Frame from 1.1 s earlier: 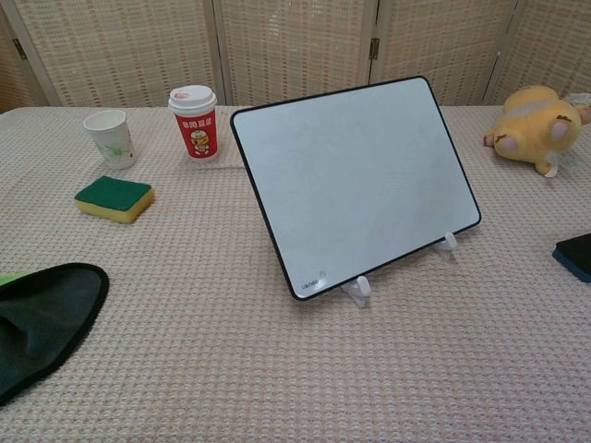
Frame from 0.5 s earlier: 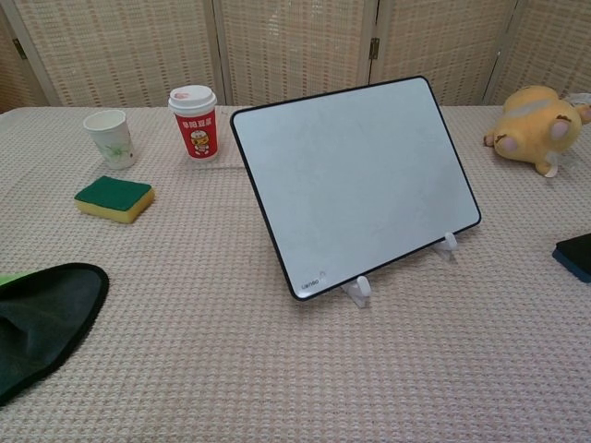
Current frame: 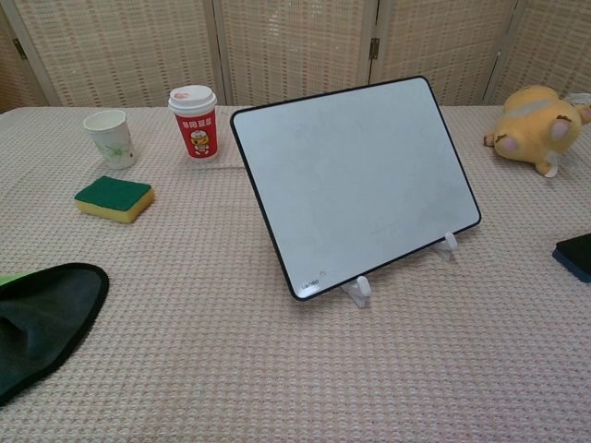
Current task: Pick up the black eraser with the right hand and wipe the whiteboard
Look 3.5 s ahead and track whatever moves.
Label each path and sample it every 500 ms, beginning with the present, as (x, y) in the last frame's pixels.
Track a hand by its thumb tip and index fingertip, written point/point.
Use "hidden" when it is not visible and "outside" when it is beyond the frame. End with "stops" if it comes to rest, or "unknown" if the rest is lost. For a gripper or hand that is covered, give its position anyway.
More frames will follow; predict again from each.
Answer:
black eraser with blue base: (589, 255) (589, 255) (589, 254) (587, 250) (562, 221) (470, 163) (397, 145) (382, 141)
right robot hand: outside outside (589, 263)/(582, 217) (589, 265)/(583, 232) (573, 237)/(558, 203) (487, 179)/(465, 138) (413, 161)/(387, 103) (408, 161)/(379, 75)

